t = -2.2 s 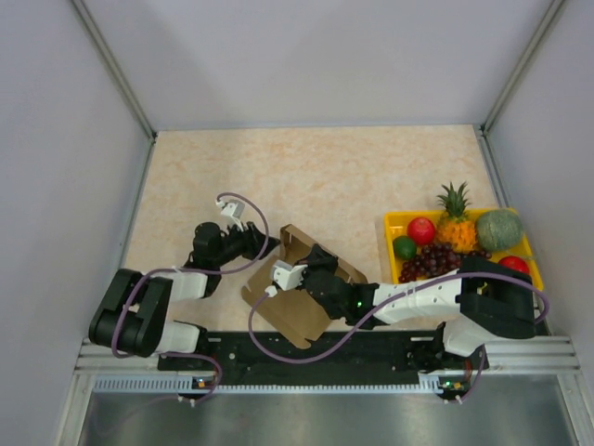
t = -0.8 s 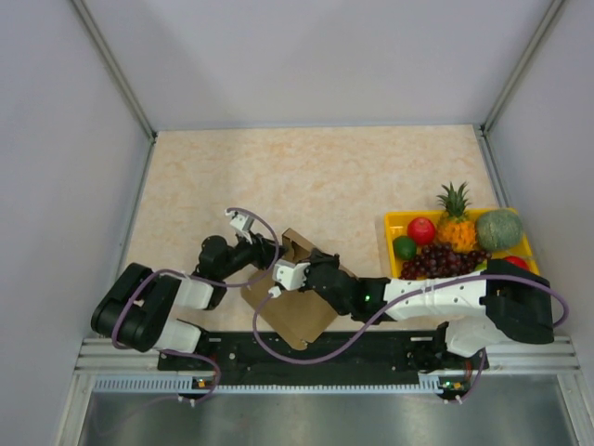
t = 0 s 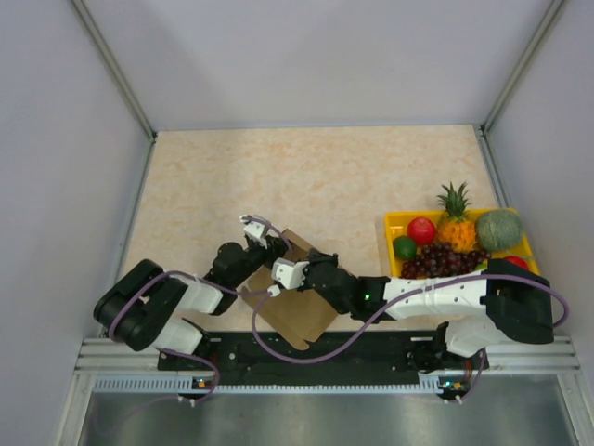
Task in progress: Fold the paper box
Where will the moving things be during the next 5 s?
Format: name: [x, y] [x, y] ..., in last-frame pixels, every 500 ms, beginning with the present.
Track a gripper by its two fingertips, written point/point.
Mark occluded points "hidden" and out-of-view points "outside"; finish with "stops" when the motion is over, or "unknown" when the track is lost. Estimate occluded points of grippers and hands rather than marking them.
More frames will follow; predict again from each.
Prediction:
robot's left gripper: [285, 238]/[290, 241] [287, 238]/[287, 238] [283, 235]/[288, 237] [275, 241]/[285, 244] [284, 243]/[284, 243] [271, 244]/[285, 248] [271, 251]/[287, 255] [243, 258]/[263, 255] [260, 237]/[275, 233] [274, 234]/[288, 235] [272, 239]/[286, 239]

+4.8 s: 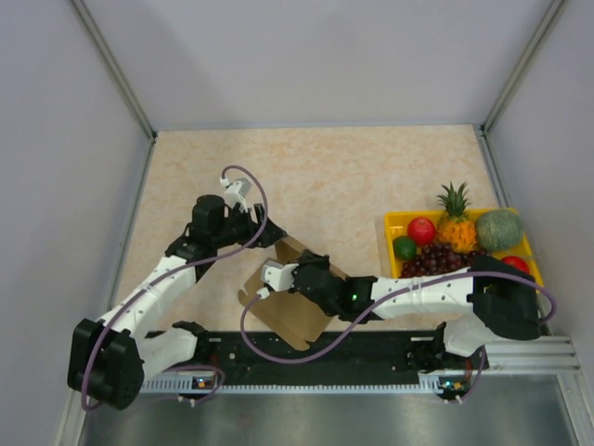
brown cardboard box: [295, 292] [295, 291] [295, 291] [295, 290] [294, 290] [296, 282] [297, 271] [297, 270] [307, 277] [310, 276] [310, 272]
robot's left gripper: [271, 233]/[286, 233] [275, 238]/[285, 238] [277, 235]/[282, 235] [278, 233]/[280, 233] [256, 223]/[273, 223] [220, 208]/[243, 206] [208, 220]/[233, 218] [214, 240]/[238, 235] [252, 219]/[268, 218] [265, 212]/[283, 207] [274, 221]/[289, 221]
robot's right gripper: [305, 251]/[305, 251] [305, 251]/[305, 251] [306, 251]/[306, 251] [306, 251]/[306, 251] [306, 249]/[306, 249] [321, 238]/[321, 238] [330, 233]/[330, 233] [332, 232]/[332, 232] [323, 226]/[323, 226] [309, 226]/[309, 226] [309, 225]/[309, 225]

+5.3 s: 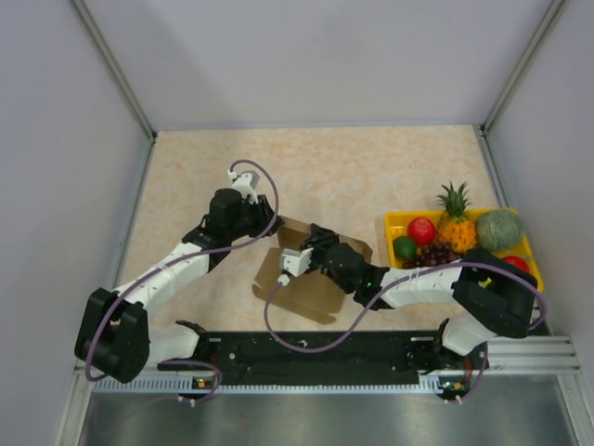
brown cardboard box: [311, 270] [308, 269] [308, 269] [310, 269] [312, 266] [314, 263] [314, 262] [315, 261] stops
robot's left gripper: [276, 221]/[283, 221] [276, 219]/[281, 219] [272, 222]/[275, 222] [272, 224]/[275, 224] [273, 225]/[276, 224] [274, 224]/[277, 223] [274, 223]/[278, 223] [274, 223]/[277, 222] [275, 223]/[278, 223] [268, 226]/[279, 225] [257, 243]/[271, 244]
robot's right gripper: [310, 231]/[311, 225] [331, 244]/[354, 223] [343, 247]/[358, 247] [339, 244]/[353, 246] [344, 241]/[356, 244] [345, 228]/[357, 231] [343, 229]/[353, 232] [342, 225]/[348, 228] [346, 225]/[346, 225] [345, 221]/[345, 221] [343, 220]/[343, 220]

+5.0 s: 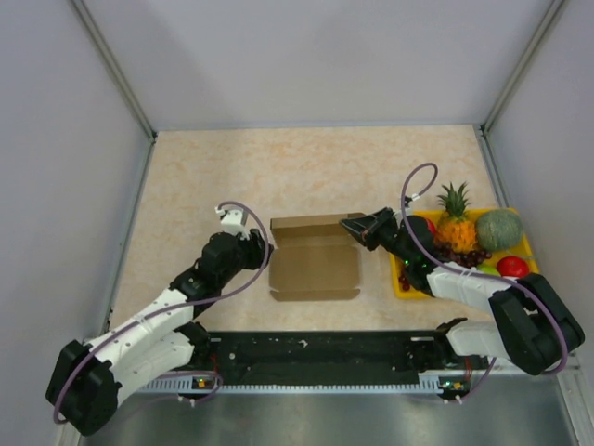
brown cardboard box: [316, 257] [315, 257] [314, 257] [311, 252] [306, 246] [302, 247] [308, 249] [311, 248] [314, 247] [313, 247] [311, 253]
robot's left gripper: [258, 245]/[272, 246] [269, 234]/[277, 235] [275, 227]/[275, 227] [271, 220]/[271, 220] [255, 210]/[255, 210] [249, 212]/[249, 212] [260, 212]/[260, 212] [264, 210]/[264, 210] [265, 211]/[265, 211] [263, 212]/[263, 212] [261, 214]/[261, 214]
robot's right gripper: [343, 220]/[343, 220] [343, 221]/[343, 221] [344, 222]/[344, 222] [344, 212]/[351, 224] [359, 238]/[375, 238] [363, 233]/[370, 234] [361, 232]/[363, 232] [359, 229]/[358, 228] [346, 226]/[345, 226] [346, 224]/[346, 224] [354, 243]/[363, 239]

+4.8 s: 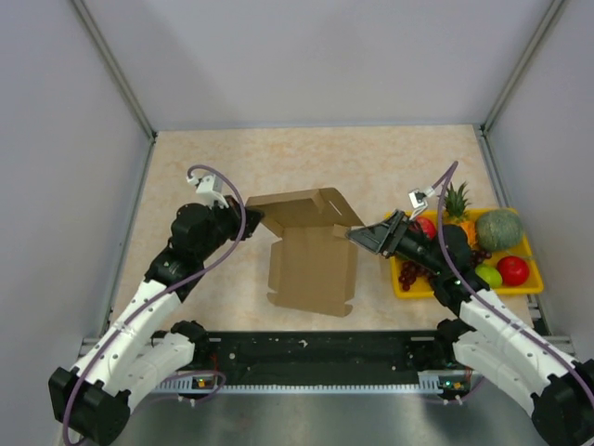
brown cardboard box: [311, 250] [310, 259] [309, 276] [305, 283] [303, 278] [301, 271] [297, 262] [293, 259] stops
robot's left gripper: [261, 213]/[261, 213] [265, 217]/[265, 217] [276, 227]/[276, 227] [284, 230]/[284, 230] [278, 225]/[278, 225] [272, 224]/[272, 224] [259, 221]/[259, 221] [254, 219]/[254, 219] [251, 228]/[251, 228] stops
robot's right gripper: [348, 231]/[354, 232] [360, 255]/[371, 240] [359, 247]/[366, 226] [343, 255]/[342, 237] [325, 258]/[330, 239] [317, 248]/[326, 234] [318, 252]/[331, 237] [325, 252]/[342, 229] [329, 235]/[351, 221] [322, 208]/[345, 210] [319, 215]/[340, 215]

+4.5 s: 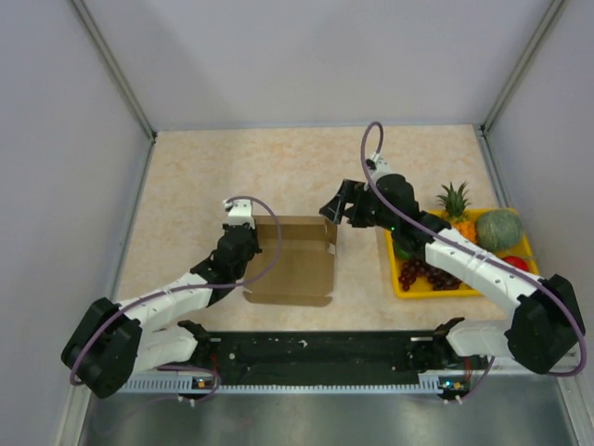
robot's left gripper: [252, 228]/[252, 228] [250, 231]/[250, 231] [252, 230]/[252, 230] [252, 230]/[252, 230] [247, 234]/[260, 233] [246, 237]/[262, 235] [263, 171]/[282, 173] [295, 197]/[303, 201] [297, 206]/[303, 209] [297, 213]/[302, 215] [298, 217]/[303, 219]
robot's right gripper: [322, 210]/[344, 211] [319, 216]/[340, 216] [317, 217]/[338, 219] [318, 215]/[338, 219] [320, 216]/[337, 220] [320, 220]/[339, 222] [332, 220]/[353, 218] [354, 222]/[360, 222] [342, 223]/[349, 223] [337, 226]/[350, 222] [343, 217]/[353, 213]

